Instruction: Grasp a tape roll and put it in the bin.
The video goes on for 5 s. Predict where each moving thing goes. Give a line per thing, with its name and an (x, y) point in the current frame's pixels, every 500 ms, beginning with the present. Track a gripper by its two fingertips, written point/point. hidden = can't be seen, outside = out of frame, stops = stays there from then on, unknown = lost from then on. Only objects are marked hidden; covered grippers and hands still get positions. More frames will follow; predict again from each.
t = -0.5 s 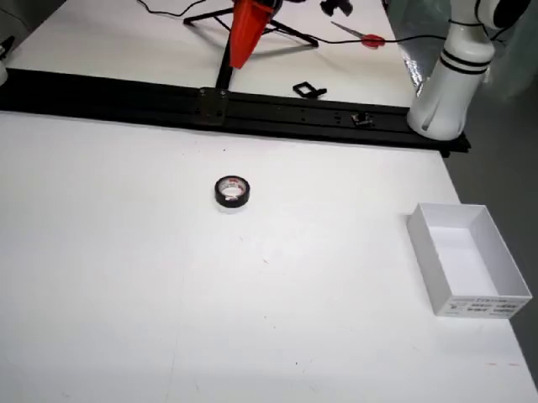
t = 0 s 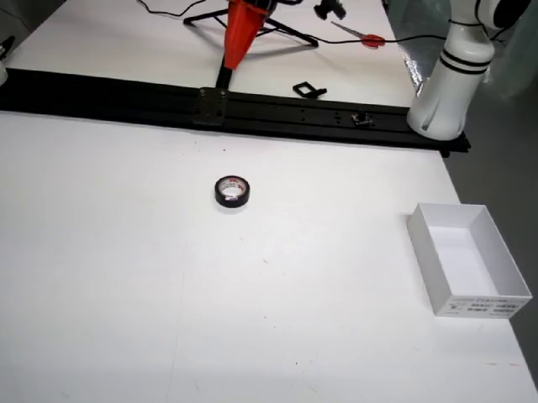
gripper: (238, 58)/(238, 58) (235, 74)/(239, 72) (246, 102)/(250, 90) (256, 136)/(255, 119) (246, 162)/(246, 144) (241, 175)/(242, 156) (231, 183)/(234, 165) (231, 179)/(235, 162) (234, 184)/(237, 167) (228, 184)/(232, 167) (234, 187)/(235, 178)

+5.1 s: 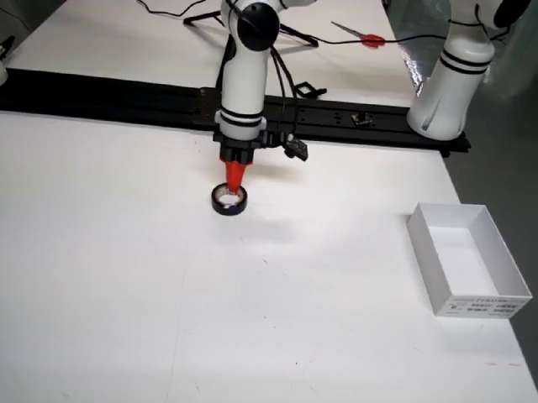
black tape roll: (229, 199) (294, 203) (359, 208) (424, 212) (502, 199) (494, 206) (463, 218) (459, 247) (472, 272) (477, 281) (477, 281)
gripper: (235, 184)/(236, 183) (241, 179)/(241, 178) (311, 179)/(311, 178) (416, 190)/(415, 190) (498, 179)/(497, 179) (514, 165)/(513, 164) (535, 166)/(497, 152) (520, 160)/(506, 154) (438, 148)/(438, 148) (323, 101)/(323, 101) (234, 44)/(234, 44)

